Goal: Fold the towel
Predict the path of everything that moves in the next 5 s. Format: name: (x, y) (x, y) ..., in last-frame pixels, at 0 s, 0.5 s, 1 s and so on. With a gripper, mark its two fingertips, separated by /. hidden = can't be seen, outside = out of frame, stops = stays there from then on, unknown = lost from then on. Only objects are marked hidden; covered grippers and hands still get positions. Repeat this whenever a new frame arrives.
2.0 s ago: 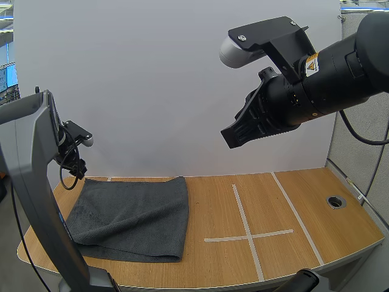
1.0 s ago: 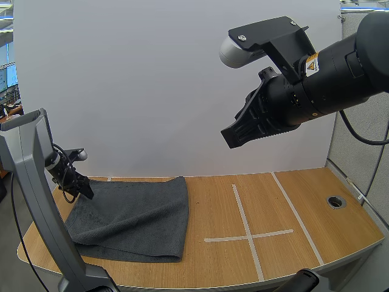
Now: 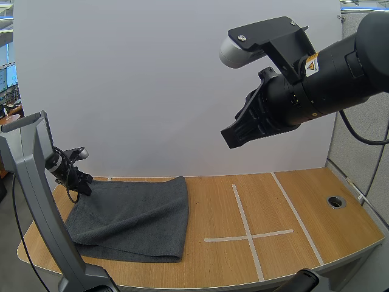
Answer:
robot's left gripper: (87, 193)/(92, 193) (86, 183)/(87, 183) (87, 182)/(90, 182) (84, 181)/(97, 180) (80, 177)/(93, 176) (83, 178)/(96, 177) (79, 175)/(92, 174) (79, 175)/(92, 174) (71, 152)/(86, 153) (68, 140)/(83, 142) (65, 122)/(80, 125)

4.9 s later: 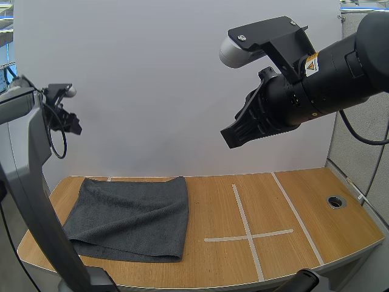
robot's left gripper: (66, 129)/(82, 132) (67, 114)/(81, 118) (92, 101)/(92, 101) (93, 99)/(93, 99) (82, 85)/(82, 85) (95, 109)/(95, 109) (97, 131)/(97, 132) (99, 143)/(99, 143) (89, 167)/(89, 167) stops
robot's right gripper: (239, 123)/(239, 123) (239, 123)/(239, 123) (239, 123)/(239, 123) (239, 123)/(239, 123) (239, 123)/(239, 123) (239, 123)/(239, 123) (233, 120)/(233, 120) (206, 139)/(206, 139) (192, 226)/(192, 226) (178, 253)/(186, 242) (179, 253)/(186, 238)

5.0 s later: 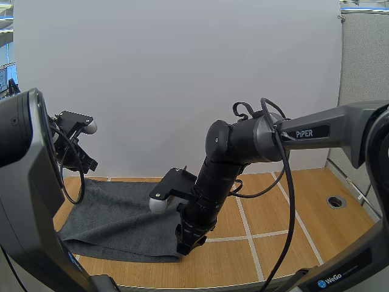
robot's left gripper: (87, 168)/(87, 168) (87, 168)/(87, 168) (88, 169)/(88, 169) (88, 169)/(88, 169) (88, 169)/(88, 169) (88, 169)/(88, 169) (88, 169)/(88, 169) (86, 167)/(86, 167) (84, 159)/(84, 159) stops
robot's right gripper: (179, 253)/(186, 238) (175, 273)/(177, 253) (165, 258)/(167, 239) (164, 263)/(165, 244) (173, 253)/(173, 252) (183, 256)/(183, 256) (187, 259)/(187, 259) (178, 251)/(184, 224) (187, 202)/(203, 181) (194, 190)/(212, 182) (184, 199)/(199, 200)

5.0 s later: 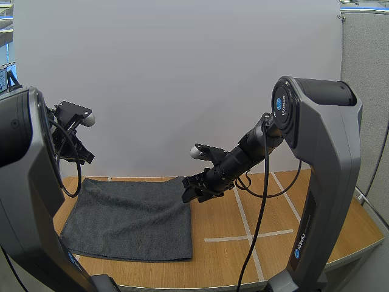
dark gray towel: (131, 220) (131, 220) (131, 220) (133, 220) (146, 219) (167, 219) (188, 219) (196, 219) stops
robot's left gripper: (84, 160)/(84, 160) (84, 160)/(84, 160) (84, 160)/(84, 160) (84, 160)/(84, 160) (84, 160)/(84, 160) (84, 159)/(84, 159) (88, 160)/(88, 160) (88, 160)/(88, 160) (84, 157)/(84, 157) (95, 157)/(95, 157) (111, 153)/(111, 153)
robot's right gripper: (184, 199)/(199, 200) (183, 205)/(197, 206) (177, 209)/(191, 211) (180, 212)/(181, 212) (201, 211)/(201, 211) (230, 207)/(230, 207) (257, 212)/(257, 212) (258, 207)/(258, 207) (248, 190)/(265, 190) (231, 224)/(231, 224) (246, 254)/(246, 254)

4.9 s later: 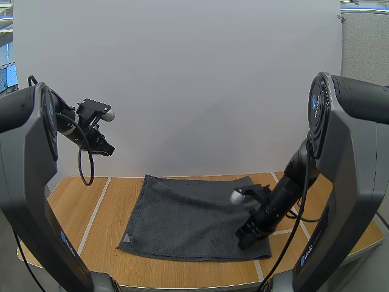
robot's left gripper: (110, 152)/(110, 152) (110, 152)/(110, 152) (114, 156)/(114, 156) (140, 170)/(140, 170) (144, 182)/(144, 182) (149, 185)/(149, 185) (156, 183)/(156, 183) (158, 185)/(158, 185) (156, 191)/(156, 191) (144, 191)/(144, 191) (139, 180)/(139, 180)
robot's right gripper: (244, 252)/(244, 252) (251, 256)/(251, 256) (252, 258)/(252, 258) (257, 258)/(257, 258) (256, 257)/(256, 257) (255, 257)/(255, 257) (254, 257)/(254, 257) (253, 262)/(253, 262) (256, 264)/(256, 264) (261, 266)/(261, 266) (266, 267)/(266, 267)

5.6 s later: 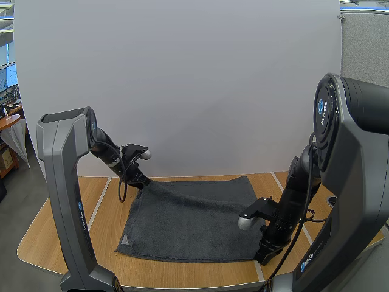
robot's left gripper: (149, 186)/(149, 186) (150, 181)/(150, 181) (148, 172)/(148, 172) (148, 172)/(148, 172) (143, 179)/(143, 179) (136, 171)/(146, 170) (138, 175)/(150, 173) (145, 177)/(156, 175) (148, 183)/(158, 180) (152, 181)/(153, 181) (145, 185)/(146, 185)

